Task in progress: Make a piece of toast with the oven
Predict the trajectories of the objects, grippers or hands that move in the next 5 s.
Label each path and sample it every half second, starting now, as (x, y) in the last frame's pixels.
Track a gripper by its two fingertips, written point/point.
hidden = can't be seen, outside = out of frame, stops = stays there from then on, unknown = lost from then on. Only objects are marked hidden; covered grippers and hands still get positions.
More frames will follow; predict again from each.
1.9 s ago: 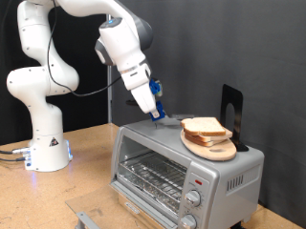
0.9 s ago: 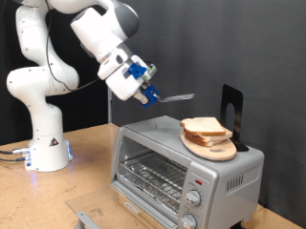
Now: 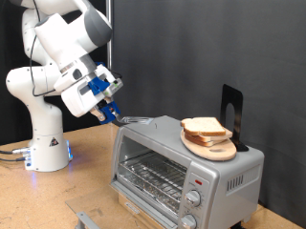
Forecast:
metal spatula with blue grip block: (115, 114) (127, 116) (139, 118) (147, 119) (149, 117) (149, 112) (151, 113) (157, 115) (163, 116) (165, 120) (172, 120)
slice of white bread: (203, 126) (203, 126) (203, 126) (203, 126) (203, 126) (204, 125) (206, 127) (206, 127) (209, 128) (209, 129) (214, 131)
gripper: (105, 118)/(112, 111) (117, 114)/(124, 107) (131, 120)/(137, 112) (138, 122)/(143, 114) (139, 119)/(144, 112) (140, 113)/(144, 106) (141, 116)/(146, 109) (148, 119)/(153, 112) (154, 119)/(159, 112) (156, 123)/(161, 116) (163, 123)/(168, 115)

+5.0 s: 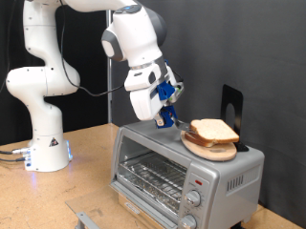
metal spatula with blue grip block: (172, 120) (177, 122) (184, 126) (192, 124) (195, 120) (189, 114) (179, 106) (165, 106) (148, 104) (139, 104) (125, 109)
slice of white bread: (214, 131) (219, 134) (227, 139) (239, 134) (243, 124) (236, 114) (225, 104) (210, 102) (191, 99) (181, 101) (166, 106)
gripper: (163, 123)/(168, 115) (168, 125)/(174, 117) (173, 129)/(179, 122) (185, 127)/(190, 124) (188, 124)/(194, 120) (180, 115)/(186, 110) (170, 108)/(175, 103) (160, 111)/(165, 106) (140, 109)/(145, 103) (131, 110)/(136, 104) (121, 116)/(126, 110)

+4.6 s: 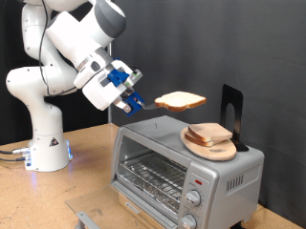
metal spatula with blue grip block: (138, 104) (121, 110) (105, 115) (92, 120) (83, 141) (80, 160) (85, 163) (90, 164) (93, 165) (92, 168) (92, 170)
slice of white bread: (180, 101) (163, 107) (146, 112) (132, 118) (124, 142) (120, 162) (125, 166) (131, 167) (134, 169) (136, 171) (138, 174)
gripper: (131, 110)/(136, 104) (116, 118)/(121, 111) (91, 123)/(98, 116) (84, 125)/(91, 118) (75, 146)/(83, 139) (72, 167)/(80, 159) (72, 169)/(79, 161) (80, 167)/(85, 159) (92, 171)/(96, 163) (97, 171)/(99, 164) (84, 174)/(87, 166)

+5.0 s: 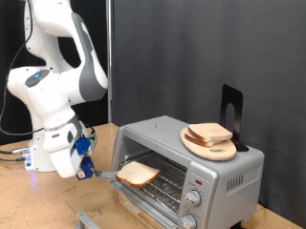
metal spatula with blue grip block: (92, 170) (98, 167) (104, 164) (117, 160) (108, 162) (100, 154) (94, 145) (94, 128) (102, 115) (123, 109) (151, 103)
slice of white bread: (138, 174) (144, 172) (151, 170) (164, 166) (162, 168) stops
gripper: (84, 174)/(87, 166) (82, 172)/(85, 164) (96, 168)/(99, 161) (111, 164)/(113, 157) (100, 165)/(102, 158) (91, 158)/(95, 151) (84, 154)/(89, 147) (86, 133)/(90, 125) (89, 126)/(92, 119) (119, 115)/(120, 109) (144, 109)/(145, 103)

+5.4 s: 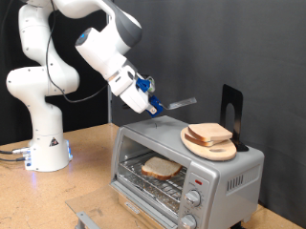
metal spatula with blue grip block: (160, 106) (164, 115) (167, 119) (166, 119) (164, 120) stops
gripper: (154, 111)/(154, 106) (160, 120)/(160, 114) (162, 122)/(161, 114) (161, 124)/(161, 114) (160, 119)/(161, 111) (159, 118)/(160, 110) (155, 104)/(155, 93) (144, 100)/(144, 89) (112, 102)/(116, 89) (88, 104)/(92, 89) (73, 116)/(78, 91)

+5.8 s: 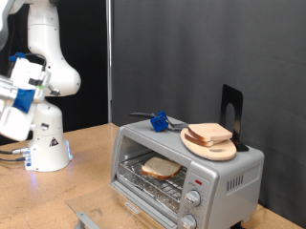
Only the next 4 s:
glass oven door with grey handle: (118, 216) (118, 216) (118, 216) (118, 216) (118, 216) (118, 216) (119, 213) (124, 197) (129, 185)
gripper: (49, 125)/(58, 97) (28, 146)/(41, 116) (26, 155)/(41, 127) (26, 189)/(44, 161) (37, 208)/(55, 180) (64, 216)/(79, 190) (83, 205)/(94, 178) (88, 178)/(92, 150) (103, 158)/(106, 131)

